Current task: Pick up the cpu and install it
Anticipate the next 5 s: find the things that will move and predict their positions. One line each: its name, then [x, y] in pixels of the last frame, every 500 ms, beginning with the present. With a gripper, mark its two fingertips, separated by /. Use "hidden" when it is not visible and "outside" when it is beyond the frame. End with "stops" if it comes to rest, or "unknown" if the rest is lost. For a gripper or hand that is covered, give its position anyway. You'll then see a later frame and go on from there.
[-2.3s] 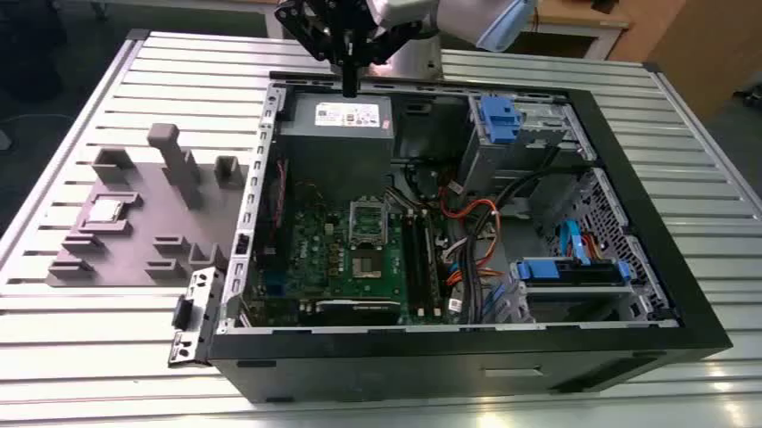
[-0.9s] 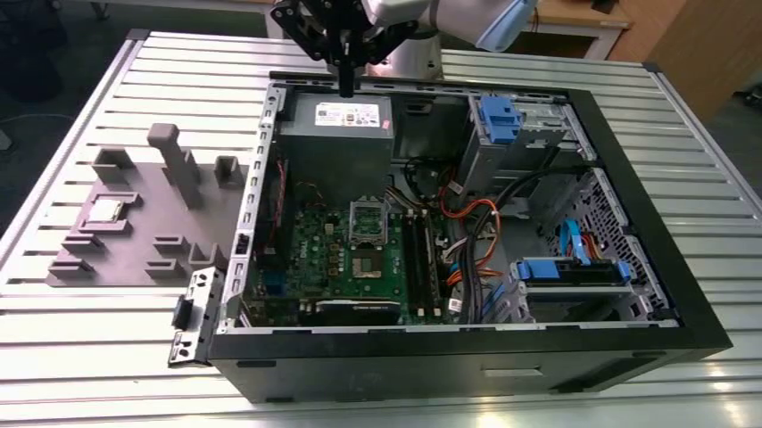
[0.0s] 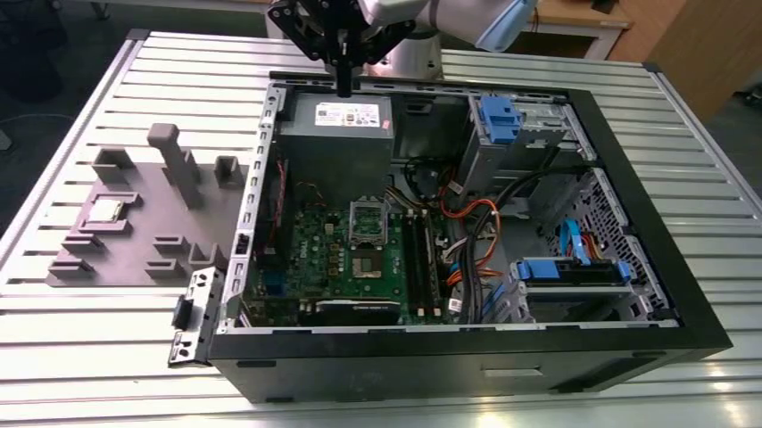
gripper: [347, 96]/[347, 96] [344, 96]/[344, 96] [343, 96]/[343, 96] [342, 96]/[341, 96] [340, 96]/[339, 96] [338, 96]/[338, 96] [338, 96]/[337, 96] [336, 96]/[335, 96] [333, 96]/[333, 96] stops

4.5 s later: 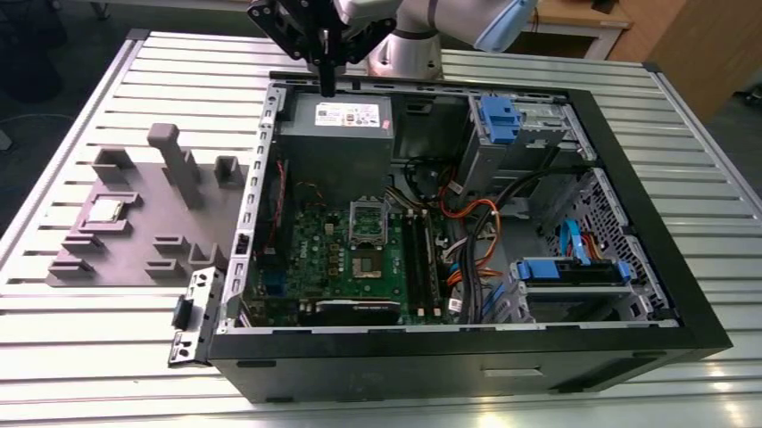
gripper: [331, 96]/[331, 96] [329, 96]/[329, 96] [328, 96]/[328, 96] [327, 96]/[327, 96] [325, 96]/[325, 96] [322, 96]/[322, 96] [320, 96]/[319, 96] [316, 95]/[316, 95] stops

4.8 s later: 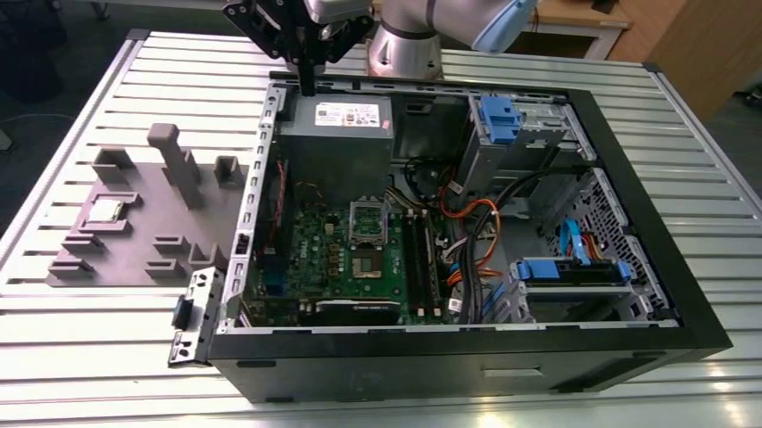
gripper: [313, 95]/[312, 95] [310, 95]/[309, 95] [307, 95]/[307, 95] [304, 95]/[304, 95] [302, 95]/[302, 95] [301, 95]/[300, 95] [299, 95]/[299, 95] [298, 95]/[297, 95] stops

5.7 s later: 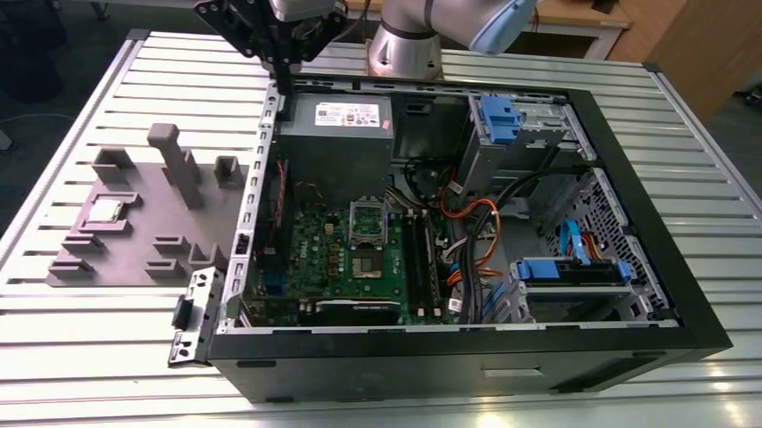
gripper: [290, 95]/[290, 95] [288, 95]/[287, 95] [283, 95]/[283, 95] [277, 95]/[276, 95] [271, 95]/[271, 95] [270, 95]/[269, 95] [269, 95]/[268, 95] [267, 95]/[266, 95] [264, 94]/[263, 94] [261, 94]/[260, 94] [257, 94]/[257, 94]

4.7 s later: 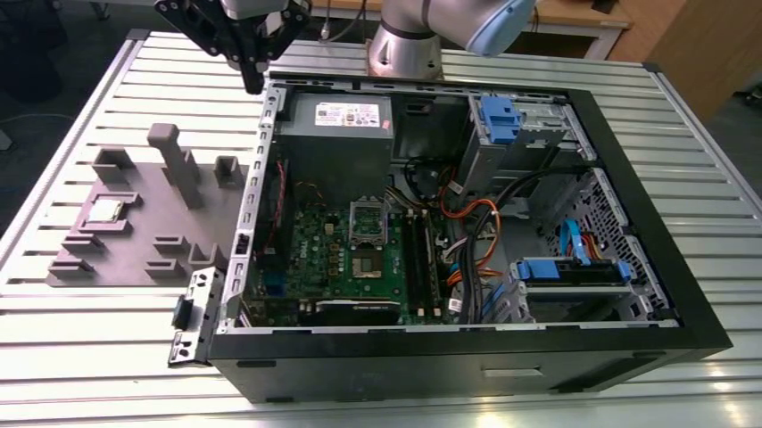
gripper: [259, 94]/[259, 94] [256, 94]/[255, 94] [254, 94]/[253, 94] [254, 94]/[253, 94] [253, 94]/[253, 94] [250, 94]/[249, 94] [244, 94]/[243, 94] [238, 94]/[237, 94] [231, 94]/[231, 94] [227, 94]/[226, 94] [223, 94]/[222, 94]

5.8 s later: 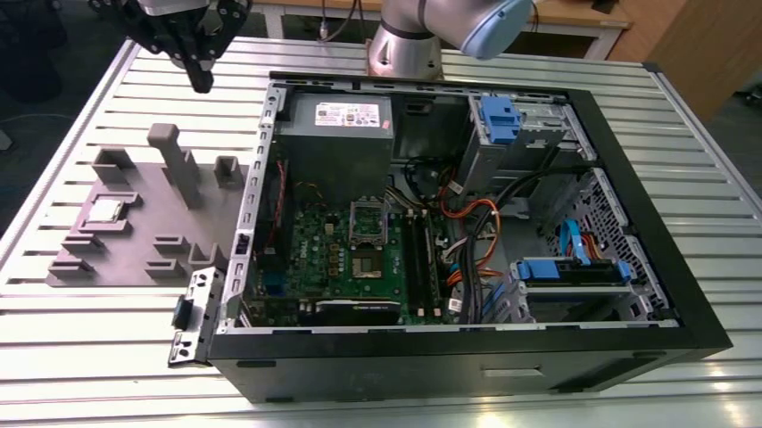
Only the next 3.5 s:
gripper: [209, 94]/[209, 94] [196, 94]/[195, 94] [189, 94]/[188, 94] [189, 94]/[188, 94] [188, 94]/[188, 94] [185, 94]/[184, 94] [178, 94]/[177, 94] [170, 93]/[170, 93]

